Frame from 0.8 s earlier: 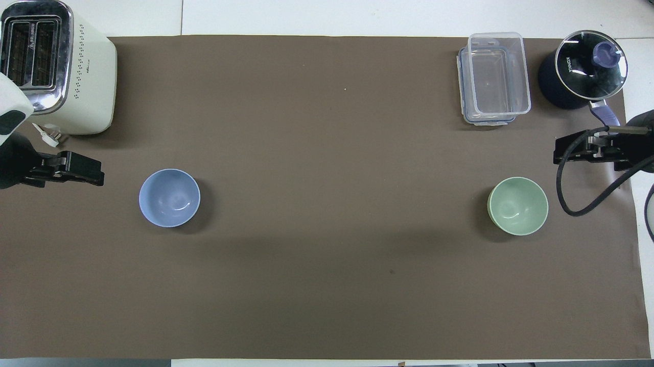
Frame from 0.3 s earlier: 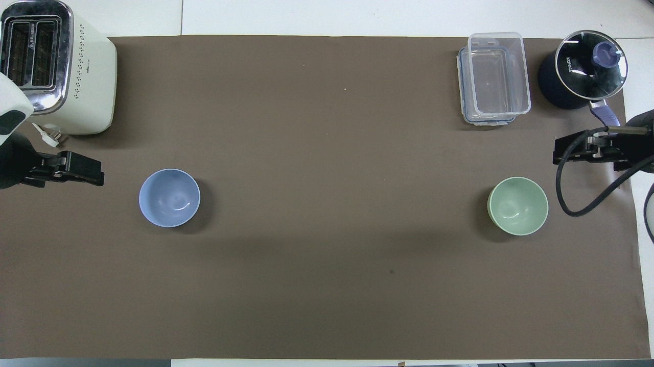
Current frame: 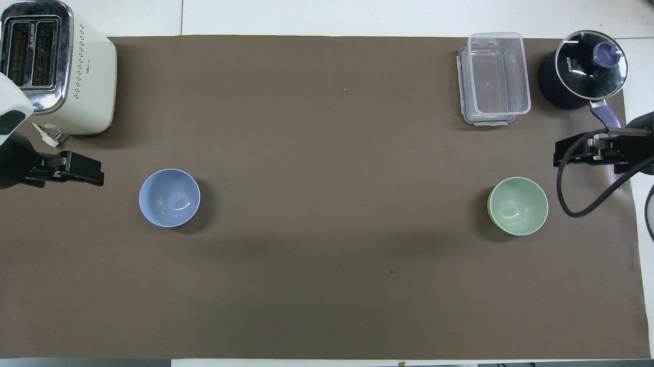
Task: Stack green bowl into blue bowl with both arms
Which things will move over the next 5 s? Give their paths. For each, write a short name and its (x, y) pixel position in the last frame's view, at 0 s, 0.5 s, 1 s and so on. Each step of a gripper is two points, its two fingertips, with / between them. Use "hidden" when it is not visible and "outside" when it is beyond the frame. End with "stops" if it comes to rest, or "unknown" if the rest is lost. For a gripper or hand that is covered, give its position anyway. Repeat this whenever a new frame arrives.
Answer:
blue bowl: (170, 198) (170, 198) (170, 198) (170, 198) (172, 198) (173, 186) (317, 199) (333, 210) stops
green bowl: (518, 206) (518, 206) (518, 206) (518, 206) (518, 206) (518, 206) (518, 206) (540, 191) (517, 171) (398, 171) (350, 191)
robot's left gripper: (97, 178)/(41, 180) (103, 171)/(48, 174) (147, 181)/(106, 180) (161, 193)/(124, 191) (157, 199)/(139, 198) (150, 175)/(148, 175) (289, 195)/(287, 195) (307, 208)/(305, 208) (310, 205)/(299, 205) (214, 146)/(172, 153) (122, 153)/(75, 156)
robot's right gripper: (616, 166)/(558, 160) (621, 173)/(565, 167) (619, 191)/(572, 191) (587, 199)/(546, 199) (565, 200)/(530, 201) (546, 204)/(534, 204) (545, 206)/(543, 206) (578, 189)/(575, 189) (546, 171)/(544, 171) (429, 180)/(427, 179) (369, 199)/(367, 199)

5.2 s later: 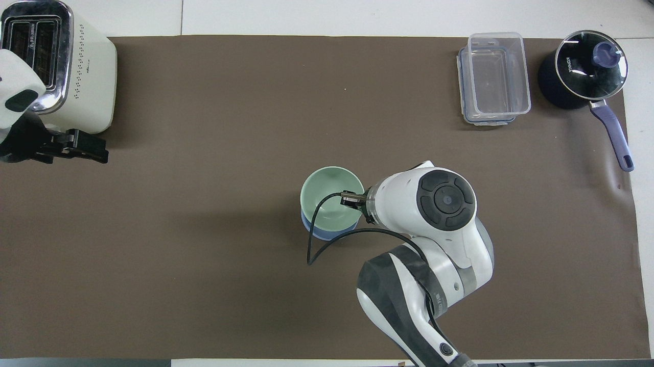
robot's left gripper: (101, 155)/(49, 156) (91, 176)/(34, 176) (87, 173)/(32, 175) (87, 166)/(32, 169) (87, 166)/(31, 168) (86, 174)/(31, 176) stops
robot's right gripper: (363, 206)/(361, 206) (361, 214)/(360, 213) (363, 216)/(361, 215) (356, 218)/(354, 218) (370, 217)/(346, 212) (443, 193)/(404, 178) (539, 187)/(496, 174) (568, 160)/(517, 152) (589, 144)/(535, 135) (601, 153)/(546, 143) (603, 158)/(548, 148)

